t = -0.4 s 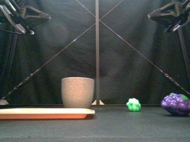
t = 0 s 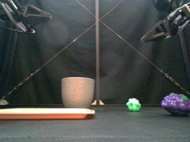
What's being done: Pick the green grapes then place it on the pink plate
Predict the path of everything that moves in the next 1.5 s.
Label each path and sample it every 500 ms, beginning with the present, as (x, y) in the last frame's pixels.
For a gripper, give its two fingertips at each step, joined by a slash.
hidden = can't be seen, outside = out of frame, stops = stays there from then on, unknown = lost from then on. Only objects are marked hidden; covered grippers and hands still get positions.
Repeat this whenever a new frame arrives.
robot's left gripper: (55, 18)/(55, 18) (57, 23)/(57, 23) (56, 27)/(56, 26) (55, 30)/(55, 30)
robot's right gripper: (145, 34)/(144, 35) (139, 48)/(135, 54) (147, 74)/(139, 76) (136, 96)/(127, 92)

